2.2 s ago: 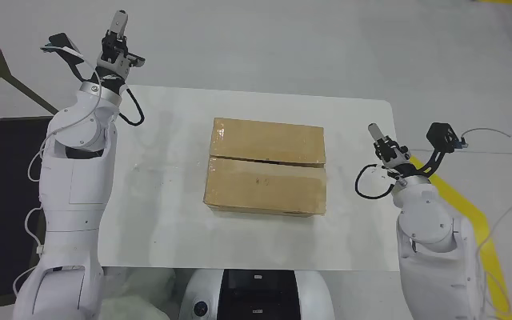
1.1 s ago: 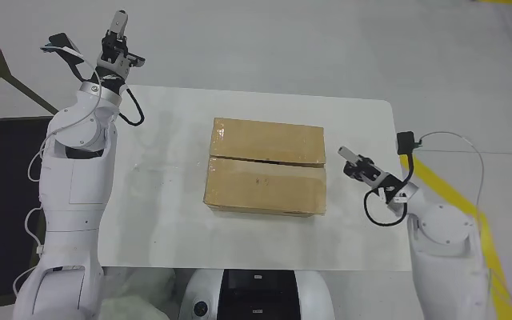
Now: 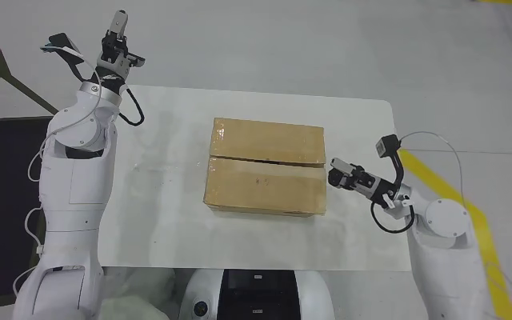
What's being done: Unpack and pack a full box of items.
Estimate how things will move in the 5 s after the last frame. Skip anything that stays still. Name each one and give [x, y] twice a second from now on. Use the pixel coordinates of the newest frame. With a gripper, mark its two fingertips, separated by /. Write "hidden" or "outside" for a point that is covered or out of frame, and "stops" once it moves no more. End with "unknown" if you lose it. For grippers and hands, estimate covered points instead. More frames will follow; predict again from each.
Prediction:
brown cardboard box: [266, 167] [266, 167] [266, 168] [266, 168] [265, 180] [265, 188] [265, 184] [265, 187] stops
robot's right gripper: [333, 160]/[330, 173] [332, 165]/[326, 176] [337, 170]/[321, 181] [343, 194]/[322, 194] [335, 228]/[319, 215] [316, 250]/[310, 237] [299, 240]/[305, 238] [301, 242]/[305, 238] [341, 198]/[331, 202] [381, 165]/[358, 175] [382, 164]/[359, 174]

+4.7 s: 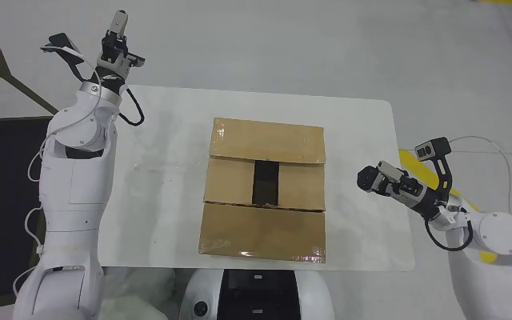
robot's left gripper: [136, 49]/[121, 11] [136, 49]/[122, 12] [157, 69]/[137, 38] [193, 119]/[173, 101] [194, 119]/[174, 101] [223, 160]/[205, 144] [232, 184]/[219, 164] [226, 187]/[216, 160] [225, 169]/[211, 141] [226, 165]/[207, 134] [227, 175]/[220, 144]

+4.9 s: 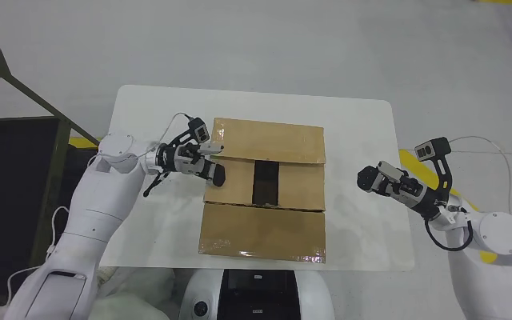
brown cardboard box: [265, 190] [265, 190] [265, 190] [266, 181] [266, 171] [266, 173] [265, 182] [266, 171] stops
robot's left gripper: [228, 177]/[220, 145] [226, 162]/[218, 131] [228, 142]/[211, 109] [232, 109]/[207, 69] [233, 85]/[220, 44] [230, 89]/[236, 57] [226, 102]/[243, 79] [216, 72]/[214, 42] [189, 103]/[174, 82] [170, 116]/[150, 97] [162, 112]/[142, 93]

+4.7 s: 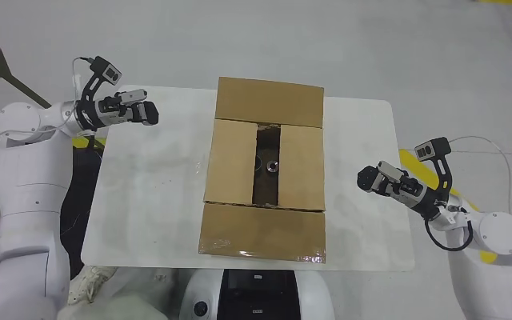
robot's left gripper: [161, 112]/[142, 93] [162, 112]/[142, 93] [162, 112]/[142, 93] [162, 112]/[142, 93] [162, 112]/[142, 93] [163, 111]/[145, 92] [173, 100]/[160, 73] [174, 99]/[159, 72] [174, 99]/[159, 72] [173, 96]/[157, 69] [160, 84]/[124, 54]
robot's right gripper: [382, 164]/[359, 174] [382, 164]/[359, 174] [368, 162]/[349, 172] [294, 165]/[300, 178] [260, 172]/[275, 183] [255, 174]/[271, 185] [244, 176]/[260, 189] [240, 174]/[252, 190] [241, 173]/[243, 185] [215, 171]/[219, 178] [172, 178]/[190, 180]

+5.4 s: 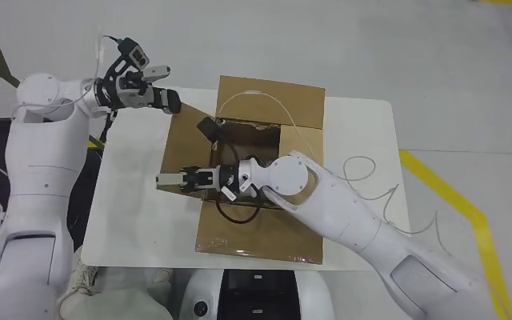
robot's left gripper: [185, 102]/[165, 68] [184, 114]/[175, 79] [195, 129]/[194, 96] [199, 126]/[196, 92] [196, 111]/[189, 82] [223, 124]/[230, 103] [235, 134]/[250, 117] [249, 134]/[270, 117] [277, 143]/[306, 126] [278, 151]/[309, 139] [293, 141]/[314, 130]
robot's right gripper: [158, 179]/[181, 180] [185, 170]/[206, 170] [238, 170]/[250, 171] [257, 175]/[265, 175] [273, 182]/[277, 181] [295, 199]/[294, 194] [298, 204]/[295, 200] [296, 209]/[293, 204] [284, 243]/[281, 230] [274, 247]/[275, 234] [271, 237]/[275, 230]

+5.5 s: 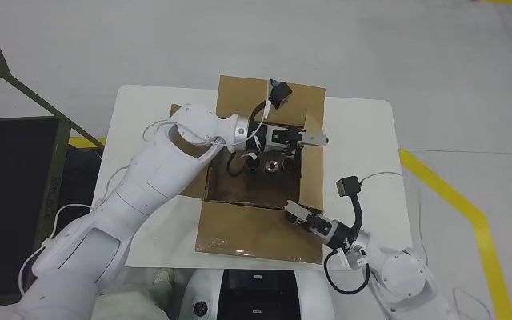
brown cardboard box: [248, 169] [255, 168] [262, 167] [264, 167] [260, 167] [259, 167] [263, 167] stops
robot's left gripper: [307, 149]/[326, 140] [285, 130]/[295, 120] [248, 113]/[247, 98] [205, 104]/[197, 89] [167, 98]/[147, 73] [147, 91]/[121, 56] [127, 85]/[97, 47] stops
robot's right gripper: [287, 204]/[287, 206] [323, 197]/[317, 193] [343, 186]/[342, 181] [351, 168]/[356, 174] [333, 162]/[343, 175] [323, 162]/[336, 176] [324, 157]/[338, 170] [307, 152]/[333, 155] [262, 162]/[300, 156] [257, 178]/[301, 166] [256, 179]/[299, 166]

